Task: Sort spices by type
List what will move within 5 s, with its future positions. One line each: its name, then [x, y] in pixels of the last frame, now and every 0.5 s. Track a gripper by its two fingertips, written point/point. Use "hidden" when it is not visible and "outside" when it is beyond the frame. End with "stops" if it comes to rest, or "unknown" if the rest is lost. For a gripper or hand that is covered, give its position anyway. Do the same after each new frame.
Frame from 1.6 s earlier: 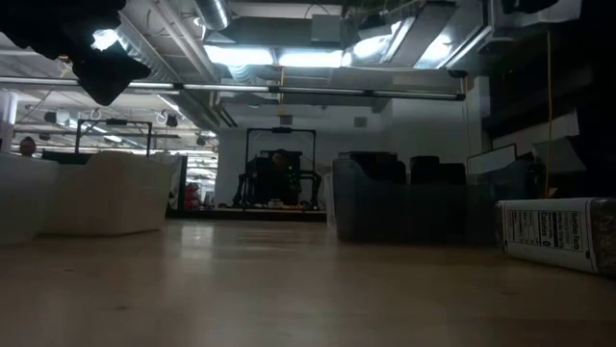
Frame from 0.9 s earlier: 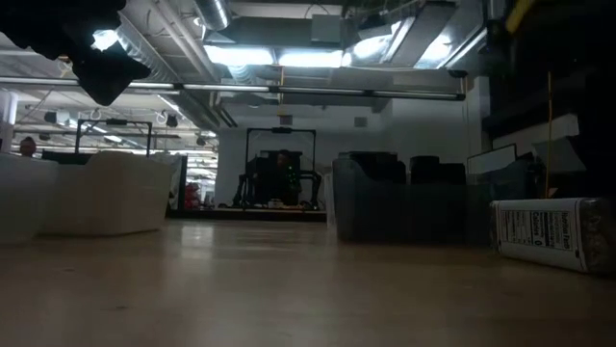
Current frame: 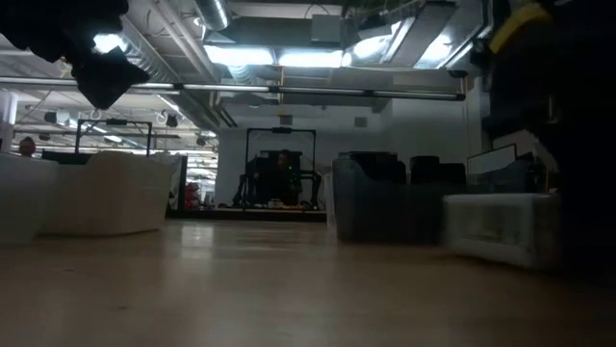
spice jar with white label and white lid: [512, 230] [356, 176] [200, 121] [121, 87] [94, 66] [94, 66] [87, 63] [89, 60] [93, 54] [100, 86] [100, 124]
robot's left gripper: [145, 73]/[117, 28] [163, 38]/outside outside outside [113, 24]/outside [121, 41]/[22, 6] [121, 74]/[49, 50] [123, 63]/[59, 35] [127, 37]/[77, 7] [120, 94]/[95, 79] [102, 137]/[87, 128]
robot's right gripper: [582, 274]/outside [300, 192]/[368, 235] [108, 72]/[184, 149] outside/[114, 85] outside/[80, 27] outside/[75, 17] outside/[73, 14] outside/[70, 7] outside outside outside

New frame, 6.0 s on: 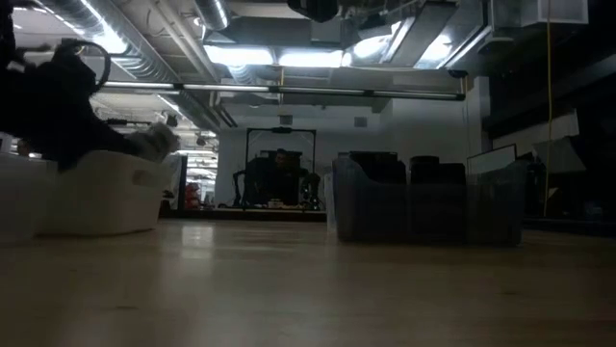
spice jar with white label and white lid: [135, 154] [136, 152] [121, 177] stops
robot's left gripper: [135, 160]/[136, 148] [137, 157]/[138, 149] [138, 157]/[138, 147] [148, 116]/[142, 102] outside outside outside outside outside outside outside

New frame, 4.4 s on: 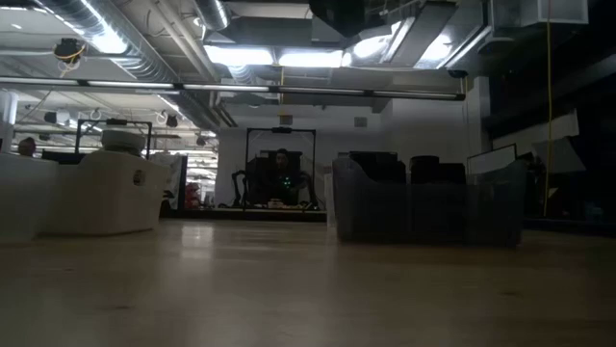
dark spice jar with tan lid: hidden hidden hidden hidden hidden [10, 12] [34, 79] [44, 123] [40, 142] [10, 154] hidden
robot's left gripper: outside outside outside outside outside outside [61, 73]/[47, 52] [65, 117]/[53, 105] [55, 143]/[39, 136] [48, 160]/[23, 155] [28, 133]/outside

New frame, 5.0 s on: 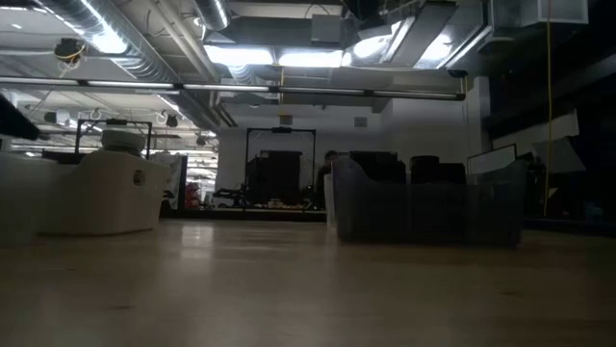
robot's left gripper: [28, 133]/outside [50, 52]/[18, 38] outside outside [124, 31]/outside [129, 43]/[134, 5] [219, 1]/outside outside outside [152, 50]/[121, 18] [151, 73]/[121, 50]
robot's right gripper: outside outside outside outside outside [439, 21]/[425, 54] [473, 18]/[452, 54] outside/[504, 34] [517, 59]/[492, 92] [519, 84]/[495, 116] [538, 62]/[501, 92]

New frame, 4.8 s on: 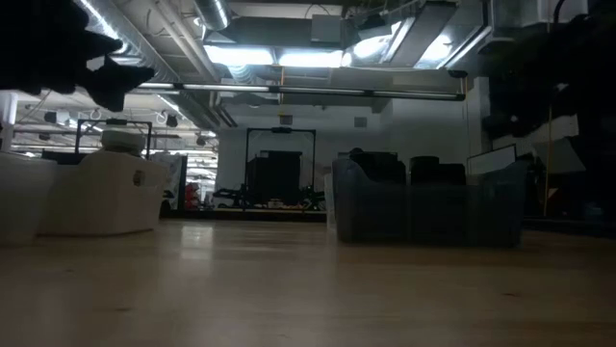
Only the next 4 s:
robot's left gripper: [151, 70]/[120, 44] [151, 68]/[121, 58] [151, 69]/[121, 57] stops
robot's right gripper: [530, 63]/[497, 95] [520, 95]/[493, 116] [503, 112]/[485, 124] [503, 112]/[485, 124] [504, 100]/[486, 113] stops

